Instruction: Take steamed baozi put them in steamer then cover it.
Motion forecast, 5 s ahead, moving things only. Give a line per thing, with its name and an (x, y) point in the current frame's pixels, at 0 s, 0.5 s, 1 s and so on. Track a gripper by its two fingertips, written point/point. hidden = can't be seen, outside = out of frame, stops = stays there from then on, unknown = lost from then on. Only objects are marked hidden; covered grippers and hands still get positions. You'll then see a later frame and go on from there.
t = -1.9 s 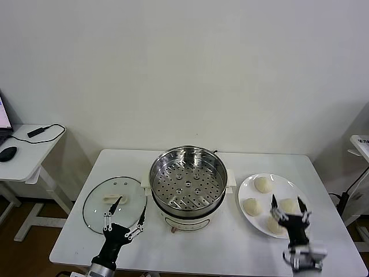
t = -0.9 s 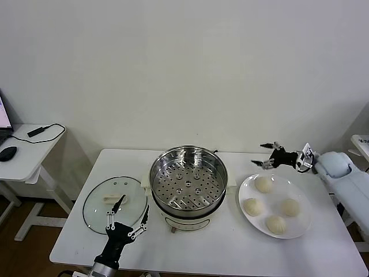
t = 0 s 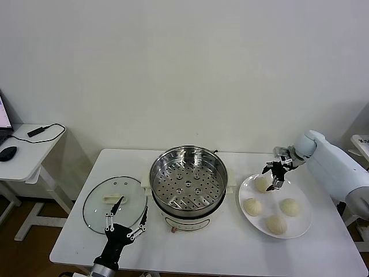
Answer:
white baozi: (264, 185) (263, 182) (257, 175) (228, 149) (200, 155) (190, 164) (188, 166) stops
robot's right gripper: (266, 174)/(270, 191) (265, 177)/(269, 192) (259, 160)/(266, 175) (217, 138)/(232, 150) (190, 155)/(207, 161) (184, 162)/(201, 166) (186, 159)/(206, 165) (227, 145)/(242, 161) (254, 175)/(264, 194) (257, 194)/(264, 214) (254, 196)/(260, 216)

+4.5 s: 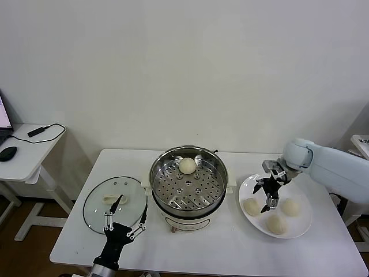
white baozi: (253, 207) (252, 205) (253, 205) (253, 181) (213, 159) (183, 172) (170, 182) stops
robot's right gripper: (257, 194)/(264, 214) (254, 196)/(260, 216) (255, 196)/(260, 212) (251, 166)/(258, 181) (208, 153)/(217, 168) (181, 165)/(189, 180) (171, 174)/(178, 189) (177, 165)/(186, 184) (237, 159)/(248, 179) (273, 192)/(284, 213) (277, 211)/(286, 232)

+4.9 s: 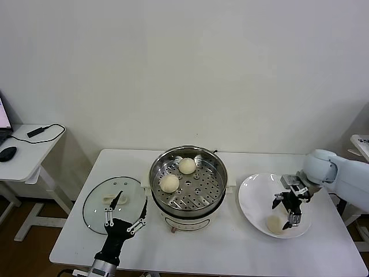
white baozi: (276, 224) (276, 224) (276, 219) (243, 199) (209, 179) (195, 190) (192, 198) stops
robot's right gripper: (276, 209)/(286, 230) (277, 214)/(286, 234) (276, 207)/(283, 224) (245, 160)/(258, 174) (200, 167)/(219, 173) (188, 190)/(207, 189) (186, 200)/(206, 197) (192, 177)/(216, 178) (253, 150)/(271, 167) (288, 180)/(298, 199) (292, 194)/(299, 214)

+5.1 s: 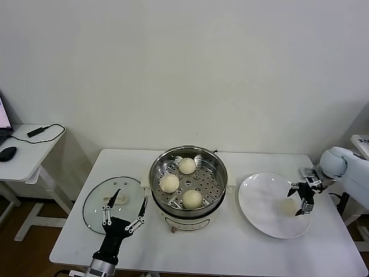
white baozi: (289, 207) (289, 207) (266, 185) (243, 164) (219, 168) (210, 175) (208, 179) stops
robot's left gripper: (118, 189)/(145, 198) (118, 189)/(145, 198) (121, 187)/(148, 196) (121, 186)/(148, 195) (119, 186)/(146, 195) (118, 185)/(145, 195) (116, 185)/(143, 194) (115, 185)/(143, 193) (113, 178)/(141, 187) (106, 171)/(132, 181) (100, 184)/(113, 197)
robot's right gripper: (292, 196)/(299, 215) (292, 199)/(298, 215) (288, 176)/(295, 192) (246, 152)/(255, 167) (219, 160)/(227, 174) (210, 169)/(218, 182) (210, 169)/(218, 184) (200, 163)/(209, 182) (186, 113)/(181, 136) (261, 91)/(237, 101) (299, 142)/(274, 141)

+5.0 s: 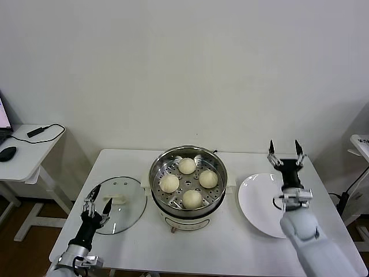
glass lid with white handle: (115, 205) (115, 205) (115, 205) (115, 205) (115, 205) (112, 205) (104, 194) (122, 173) (161, 168) (193, 173) (194, 176)
robot's left gripper: (100, 184)/(113, 197) (108, 191)/(114, 204) (113, 188)/(116, 200) (114, 183)/(117, 194) (115, 181)/(118, 191) (115, 186)/(116, 188) (105, 178)/(106, 179) (100, 148)/(101, 150) (156, 144)/(158, 146) (191, 147)/(191, 150) (195, 150)/(195, 152)
robot's right gripper: (299, 142)/(274, 141) (305, 170)/(280, 167) (307, 179)/(283, 175) (309, 181)/(284, 178) (310, 181)/(285, 177) (308, 180)/(283, 177) (305, 179)/(280, 176) (300, 174)/(276, 171) (295, 173)/(271, 171) (289, 181)/(266, 180) (287, 184)/(264, 183)

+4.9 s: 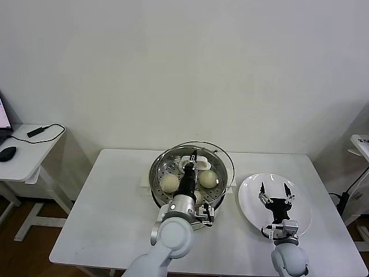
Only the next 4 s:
robot's left gripper: (196, 150)/(196, 152) (191, 149)/(192, 151) (188, 152)/(188, 155) (190, 154)/(190, 157) (190, 152)/(189, 160) (187, 152)/(189, 170) (171, 153)/(178, 172) (129, 147)/(148, 163) (114, 165)/(135, 174)
robot's right gripper: (287, 184)/(265, 182) (287, 184)/(264, 182) (287, 183)/(264, 182) (287, 182)/(264, 181) (288, 182)/(265, 181) (287, 181)/(265, 179) (288, 181)/(266, 180) (289, 184)/(266, 183) (285, 191)/(263, 190)

